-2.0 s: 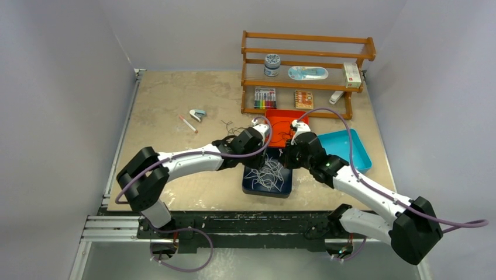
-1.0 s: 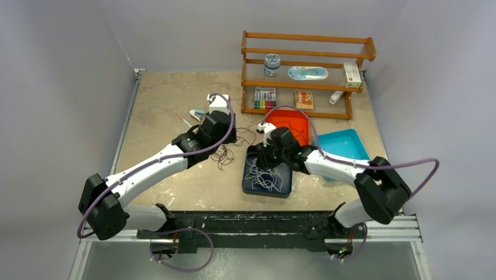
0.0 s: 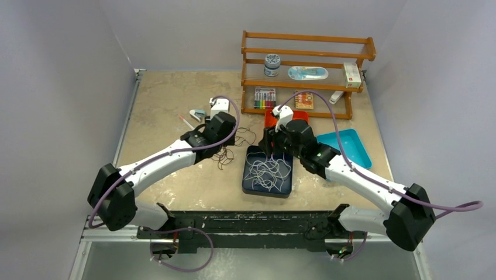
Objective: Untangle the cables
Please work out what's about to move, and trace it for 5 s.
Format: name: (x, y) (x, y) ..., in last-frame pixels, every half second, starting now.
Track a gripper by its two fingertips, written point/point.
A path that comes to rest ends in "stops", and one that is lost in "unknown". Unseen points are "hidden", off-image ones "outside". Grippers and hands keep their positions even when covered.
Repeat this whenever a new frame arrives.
robot's left gripper: (218, 134)/(230, 134) (206, 136)/(218, 134) (214, 142)/(226, 138) (217, 141)/(219, 140) (204, 132)/(205, 132) (217, 127)/(227, 126) (229, 126)/(239, 127) (233, 127)/(234, 127) (230, 105)/(230, 105) (226, 121)/(241, 125) (229, 129)/(239, 132)
robot's right gripper: (260, 143)/(270, 138) (273, 124)/(284, 123) (276, 123)/(286, 123) (275, 124)/(286, 123) (275, 125)/(285, 124) (272, 128)/(283, 127) (272, 130)/(284, 128) (273, 130)/(285, 129) (273, 119)/(287, 116) (271, 120)/(285, 117) (269, 123)/(283, 119)

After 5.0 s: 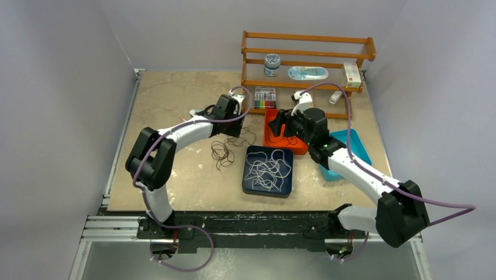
thin black cable: (239, 135) (238, 134) (237, 133) (236, 132) (236, 132) (236, 132) (236, 132) (235, 131) (233, 119) (231, 100) (232, 103)
robot's left gripper: (229, 129)/(239, 133) (232, 130)/(237, 132) (232, 123)/(233, 123) (226, 116)/(234, 118) (225, 127)/(234, 122) (229, 125)/(236, 117) (228, 127)/(234, 120) (231, 124)/(231, 124) (231, 97)/(232, 96) (236, 82)/(237, 82) (238, 88)/(239, 88)
robot's right gripper: (269, 123)/(283, 119) (269, 124)/(283, 121) (269, 125)/(283, 121) (269, 125)/(283, 121) (269, 125)/(283, 121) (269, 124)/(284, 121) (269, 124)/(284, 121) (270, 124)/(284, 120) (271, 118)/(287, 113) (257, 106)/(274, 89) (234, 98)/(243, 80)

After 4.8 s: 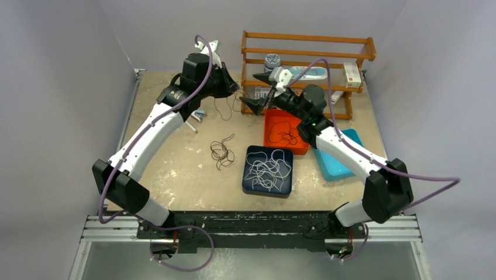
thin black cable: (229, 102) (233, 99) (225, 81) (231, 87) (234, 97) (232, 98) (237, 87) (277, 92) (323, 127) (330, 142) (334, 155)
robot's left gripper: (237, 86)/(238, 86) (239, 82)/(240, 82) (226, 59)/(227, 59) (232, 66)/(233, 66) (239, 76)/(240, 76) (240, 77)/(241, 77) (238, 76)/(244, 78) (235, 77)/(248, 79) (238, 85)/(250, 87) stops
robot's right gripper: (240, 97)/(252, 76) (232, 103)/(236, 94) (240, 124)/(244, 118) (248, 110)/(259, 92) (242, 98)/(254, 74) (237, 92)/(241, 84) (252, 82)/(252, 82) (289, 86)/(289, 86) (326, 127)/(326, 127) (344, 146)/(344, 146) (344, 143)/(346, 145)

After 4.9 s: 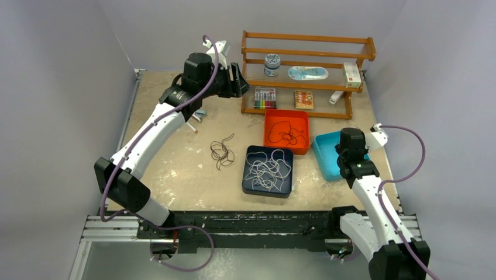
thin brown cable: (222, 152) (222, 152) (222, 152) (222, 152) (222, 152) (222, 152) (225, 146) (228, 136) (230, 128) stops
thin dark cable: (223, 155) (223, 155) (223, 155) (223, 155) (223, 155) (223, 155) (225, 151) (228, 142) stops
robot's left gripper: (238, 86)/(250, 87) (237, 88)/(250, 89) (230, 93)/(244, 93) (216, 126)/(230, 126) (226, 136)/(239, 139) (226, 133)/(234, 136) (228, 132)/(229, 132) (230, 114)/(231, 114) (228, 101)/(230, 101) (228, 97)/(229, 97) (230, 97)/(231, 97)
robot's right gripper: (346, 144)/(346, 145) (340, 139)/(348, 148) (332, 127)/(345, 137) (313, 115)/(328, 120) (298, 120)/(313, 121) (297, 120)/(311, 120) (299, 119)/(314, 120) (305, 110)/(322, 109) (258, 113)/(272, 99) (235, 104)/(247, 88) (223, 104)/(233, 88)

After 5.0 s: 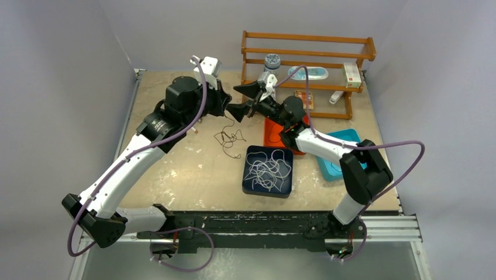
thin brown cable: (229, 131) (227, 105) (222, 101) (213, 85) (202, 70) (183, 42) (176, 69) (184, 71) (186, 72) (200, 72) (200, 80)
thin dark cable: (229, 144) (234, 132) (229, 143) (233, 143) (234, 145) (233, 146) (232, 145) (230, 142) (231, 135) (226, 134) (230, 145)
robot's left gripper: (230, 96)/(231, 96) (224, 76)/(225, 77) (214, 60)/(215, 61) (189, 31)/(190, 31) (168, 3)/(169, 3) outside outside (157, 8)/(159, 8) (173, 24)/(175, 24) (159, 30)/(161, 29) (166, 36)/(168, 36)
robot's right gripper: (223, 104)/(233, 88) (217, 114)/(222, 106) (220, 125)/(223, 121) (221, 133)/(223, 130) (220, 135)/(222, 132) (219, 139)/(221, 136) (217, 136)/(222, 129) (228, 123)/(237, 110) (222, 113)/(234, 99) (221, 136)/(232, 124) (225, 144)/(233, 131)

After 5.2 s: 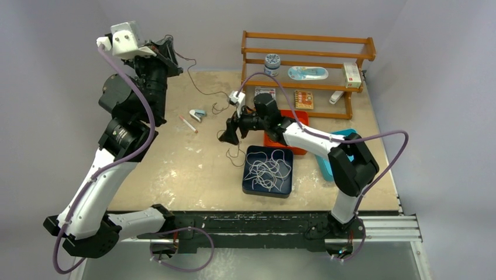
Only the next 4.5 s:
thin brown cable: (200, 84) (191, 113) (198, 135) (209, 139) stops
thin dark cable: (232, 150) (227, 143) (232, 138) (239, 126) (243, 112) (232, 104) (239, 118) (227, 118) (218, 116) (224, 110)
robot's left gripper: (167, 37)/(169, 36) (171, 46)/(173, 45) (178, 94)/(182, 93) (181, 111)/(193, 107) (210, 118)/(220, 117) (226, 114)/(241, 118) (233, 112)/(238, 114) (224, 110)/(225, 110) (219, 104)/(220, 104) (225, 89)/(226, 89)
robot's right gripper: (219, 138)/(226, 126) (221, 133)/(232, 120) (225, 117)/(240, 104) (226, 113)/(242, 102) (230, 97)/(245, 90) (224, 95)/(238, 88) (221, 98)/(234, 91) (228, 101)/(241, 94) (239, 117)/(252, 105) (228, 120)/(236, 105)

